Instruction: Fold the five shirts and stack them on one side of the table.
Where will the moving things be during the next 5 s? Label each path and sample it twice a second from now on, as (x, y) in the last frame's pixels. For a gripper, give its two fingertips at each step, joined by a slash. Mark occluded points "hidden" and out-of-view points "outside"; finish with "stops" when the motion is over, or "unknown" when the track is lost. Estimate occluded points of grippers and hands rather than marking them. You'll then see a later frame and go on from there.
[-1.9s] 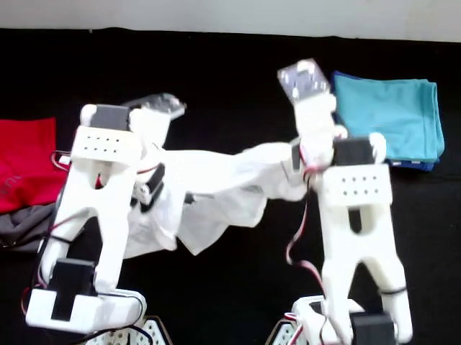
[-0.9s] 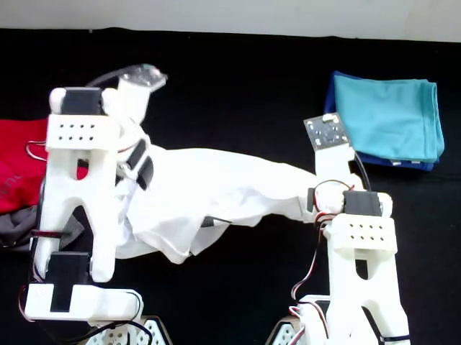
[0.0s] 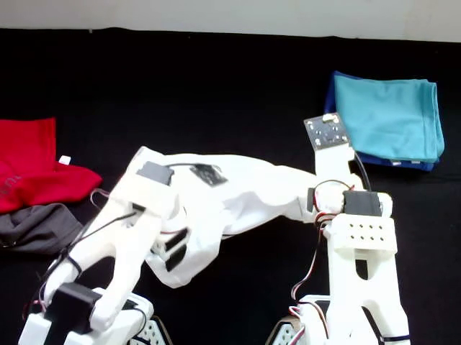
white printed T-shirt: (200, 206) (200, 208) (200, 206) (200, 205) (200, 206) (200, 206) (200, 206) (200, 205) (215, 178) (233, 144) (239, 137)
left gripper: (175, 267)/(154, 252) (179, 275)/(160, 259) (169, 252)/(166, 249) (169, 247)/(165, 244) (172, 269)/(152, 253) (175, 268)/(156, 253) (166, 268)/(152, 257) (163, 262)/(157, 258) (149, 212)/(145, 209) (132, 150)/(128, 147) (124, 130)/(120, 127)
right gripper: (311, 206)/(316, 206) (311, 206)/(316, 206) (311, 206)/(316, 206) (311, 206)/(316, 205) (311, 205)/(316, 204) (311, 205)/(316, 204) (311, 205)/(316, 204) (311, 205)/(316, 204) (338, 155)/(344, 155) (372, 93)/(379, 93) (379, 81)/(386, 81)

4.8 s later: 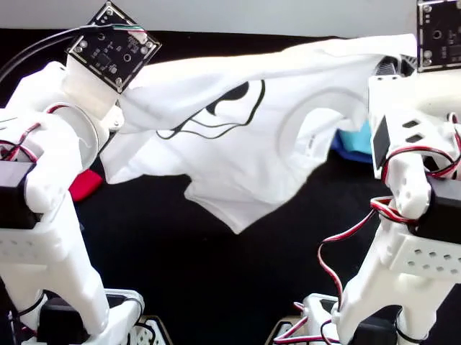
white printed T-shirt: (243, 124) (233, 157) (222, 190) (217, 201) (215, 208) (214, 211) (217, 218) (212, 224) (212, 224) (212, 224) (217, 206)
left gripper: (122, 113)/(118, 110) (127, 155)/(122, 152) (131, 198)/(127, 194) (129, 207)/(120, 200) (127, 208)/(111, 198) (146, 239)/(127, 228) (128, 256)/(110, 248) (104, 252)/(86, 244) (104, 231)/(85, 224) stops
right gripper: (393, 56)/(401, 56) (358, 117)/(364, 117) (323, 179)/(328, 178) (312, 209)/(317, 209) (307, 232)/(312, 231) (304, 237)/(309, 236) (308, 225)/(327, 222) (305, 218)/(327, 215) (282, 206)/(305, 202) (278, 208)/(290, 205) (283, 165)/(291, 163)

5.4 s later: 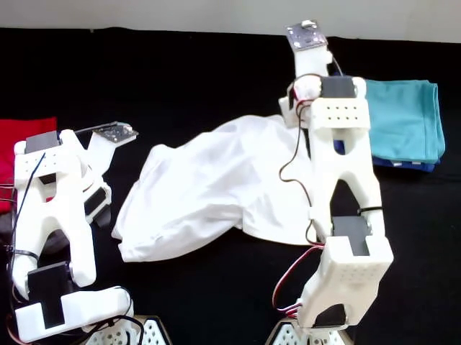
white printed T-shirt: (221, 188) (221, 188) (221, 188) (221, 188) (219, 186) (226, 187) (238, 192) (241, 195) stops
left gripper: (104, 231)/(86, 224) (104, 231)/(86, 224) (104, 231)/(86, 224) (104, 231)/(86, 224) (112, 227)/(94, 219) (133, 224)/(115, 213) (162, 243)/(143, 230) (181, 266)/(165, 250) (191, 272)/(177, 254) (193, 278)/(181, 261) (189, 278)/(182, 269)
right gripper: (290, 121)/(295, 120) (294, 157)/(314, 153) (286, 209)/(306, 206) (282, 227)/(294, 224) (299, 214)/(305, 212) (325, 205)/(329, 205) (342, 213)/(347, 214) (346, 215)/(351, 216) (345, 215)/(350, 216) (341, 214)/(345, 214) (339, 213)/(343, 213)

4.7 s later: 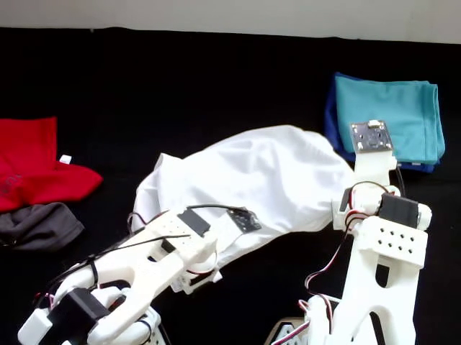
white printed T-shirt: (241, 196) (241, 196) (238, 179) (228, 154) (235, 136) (240, 133) (242, 161) (252, 213) (241, 224) (228, 176) (227, 160)
left gripper: (194, 282)/(181, 266) (186, 275)/(182, 271) (161, 210)/(157, 207) (111, 150)/(107, 146) (84, 118)/(80, 114) (66, 101)/(61, 97) (52, 115)/(46, 113) (55, 165)/(49, 163) (35, 181)/(28, 180) (81, 135)/(75, 133) (115, 86)/(111, 83)
right gripper: (339, 213)/(343, 213) (339, 213)/(343, 213) (345, 165)/(349, 166) (361, 96)/(368, 96) (392, 54)/(404, 54) (408, 50)/(423, 49) (423, 92)/(442, 90) (439, 161)/(457, 158) (431, 142)/(447, 139) (362, 70)/(372, 70) (328, 60)/(334, 60)

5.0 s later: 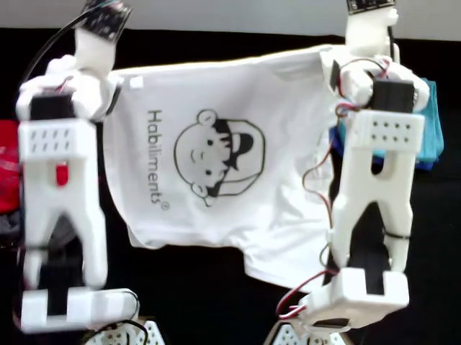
white printed T-shirt: (227, 160) (225, 174) (225, 180) (225, 180) (225, 180) (225, 180) (225, 180) (227, 177) (230, 174) stops
left gripper: (115, 86)/(111, 83) (119, 98)/(110, 93) (115, 128)/(96, 117) (117, 180)/(96, 170) (139, 244)/(119, 234) (163, 236)/(143, 225) (160, 248)/(140, 236) (154, 227)/(140, 218) (148, 206)/(139, 200) (143, 189)/(139, 186) (143, 191)/(139, 188)
right gripper: (328, 60)/(334, 60) (309, 80)/(322, 77) (304, 90)/(326, 86) (306, 107)/(332, 103) (300, 145)/(328, 141) (295, 201)/(321, 195) (295, 229)/(319, 223) (290, 241)/(313, 235) (285, 253)/(307, 247) (279, 263)/(299, 256) (267, 262)/(284, 254)

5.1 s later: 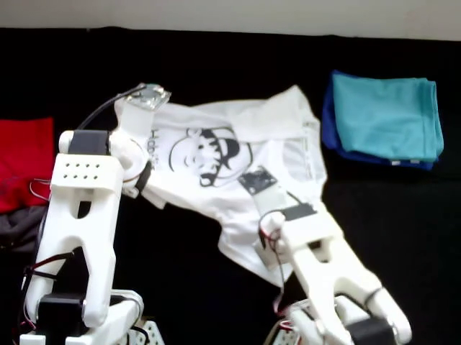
white printed T-shirt: (232, 172) (228, 175) (225, 146) (236, 133) (243, 147) (231, 158) (227, 162) stops
left gripper: (143, 191)/(139, 188) (143, 192)/(139, 189) (138, 179)/(134, 176) (133, 156)/(129, 153) (145, 164)/(140, 160) (153, 166)/(142, 161) (156, 175)/(140, 169) (155, 189)/(136, 181) (135, 192)/(116, 186) (140, 177)/(121, 170) (154, 158)/(133, 151)
right gripper: (264, 262)/(281, 254) (271, 249)/(275, 247) (316, 165)/(321, 165) (340, 104)/(346, 104) (335, 101)/(340, 102) (317, 116)/(321, 116) (309, 122)/(313, 122) stops

